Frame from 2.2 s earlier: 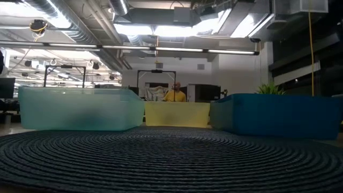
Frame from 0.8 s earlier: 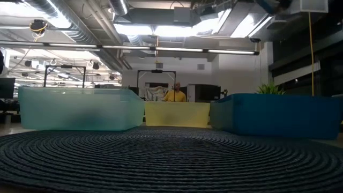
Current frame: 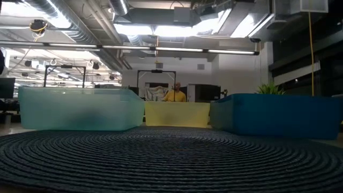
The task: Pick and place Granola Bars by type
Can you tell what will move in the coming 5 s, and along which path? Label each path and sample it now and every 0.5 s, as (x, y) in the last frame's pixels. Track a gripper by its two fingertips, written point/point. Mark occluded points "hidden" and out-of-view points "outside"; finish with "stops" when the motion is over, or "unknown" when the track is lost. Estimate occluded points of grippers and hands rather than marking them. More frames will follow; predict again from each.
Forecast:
silver-wrapped granola bar: hidden hidden hidden hidden hidden hidden hidden hidden hidden (115, 11) (99, 42)
robot's left gripper: outside outside outside outside outside outside outside outside outside (134, 0)/outside (123, 36)/(123, 35)

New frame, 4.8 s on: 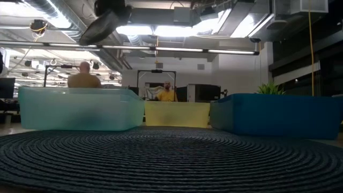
silver-wrapped granola bar: (104, 26) (93, 65) (85, 81) (82, 89) (83, 94) (85, 106) (84, 118) stops
robot's left gripper: (124, 24)/(124, 23) (113, 63)/(114, 62) (105, 81)/(105, 80) (102, 86)/(102, 85) (103, 91)/(102, 90) (106, 94)/(104, 91) (100, 78)/(94, 71) (120, 56)/(117, 50) (131, 54)/(132, 52) (138, 52)/(137, 49) (137, 50)/(135, 45)
robot's right gripper: outside outside outside outside outside outside outside/(257, 2) outside outside outside outside

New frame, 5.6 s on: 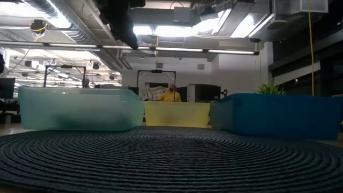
blue and silver granola bar: hidden hidden hidden hidden hidden hidden hidden (259, 5) (247, 20) (226, 45) (198, 38)
robot's left gripper: (136, 49)/(134, 43) (138, 48)/(137, 41) (141, 45)/(140, 40) (142, 45)/(141, 39) (143, 44)/(141, 39) (143, 44)/(141, 39) (143, 44)/(141, 39) (149, 40)/(148, 34) (154, 35)/(157, 27) (158, 24)/(162, 15) (159, 24)/(162, 16)
robot's right gripper: outside outside outside outside outside outside outside outside (231, 16)/(231, 18) (217, 39)/(216, 41) (191, 31)/(191, 33)

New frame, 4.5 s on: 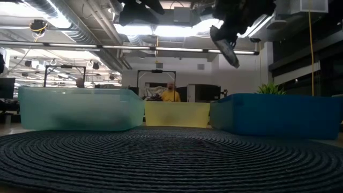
blue and silver granola bar: (225, 47) (196, 37) (184, 69) (183, 89) (184, 107) (187, 119) stops
robot's right gripper: (216, 40)/(215, 42) (190, 31)/(190, 33) (179, 60)/(179, 62) (173, 95)/(174, 96) (176, 100)/(177, 102) (175, 97)/(177, 101) (182, 91)/(184, 94) (206, 62)/(207, 65) (238, 54)/(237, 56) (239, 70)/(235, 70) (232, 98)/(228, 98)

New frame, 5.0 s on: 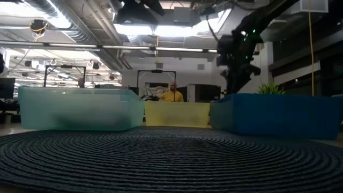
green and silver granola bar: hidden hidden hidden hidden hidden hidden (242, 54) (257, 41) (264, 33) (269, 29) (264, 50)
robot's left gripper: (158, 24)/(163, 16) (158, 29)/(162, 22) (157, 30)/(162, 24) (157, 30)/(162, 24) (157, 30)/(162, 24) (157, 30)/(162, 24) (157, 30)/(162, 24) (157, 29)/(162, 23) (159, 27)/(162, 21) (159, 27)/(162, 21) (156, 29)/(158, 24)
robot's right gripper: (232, 96)/(228, 96) (237, 115)/(229, 113) (238, 121)/(231, 120) (237, 128)/(231, 127) (235, 127)/(233, 127) (233, 97)/(232, 97) (238, 55)/(238, 56) (257, 43)/(257, 46) (274, 25)/(274, 29) (264, 23)/(264, 28) (254, 45)/(255, 48)

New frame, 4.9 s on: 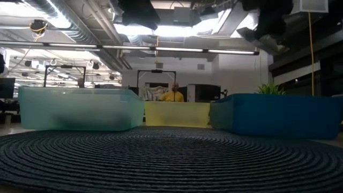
green and silver granola bar: (263, 41) (269, 83) (276, 109) (281, 129) stops
robot's left gripper: (156, 30)/(158, 24) (156, 30)/(157, 25) (159, 32)/(161, 26) (160, 31)/(161, 25) (160, 32)/(162, 26) (162, 35)/(165, 30) (193, 43)/(196, 39) (205, 61)/(209, 58) (212, 79)/(219, 75) (206, 34)/(207, 32) outside
robot's right gripper: (259, 40)/(259, 43) (260, 84)/(262, 87) (266, 102)/(269, 105) (251, 89)/(262, 100) (241, 50)/(248, 57) (247, 14)/(252, 18) (259, 10)/(262, 13) (260, 17)/(262, 19) (251, 25)/(253, 27) (244, 37)/(246, 38) (234, 44)/(235, 46)

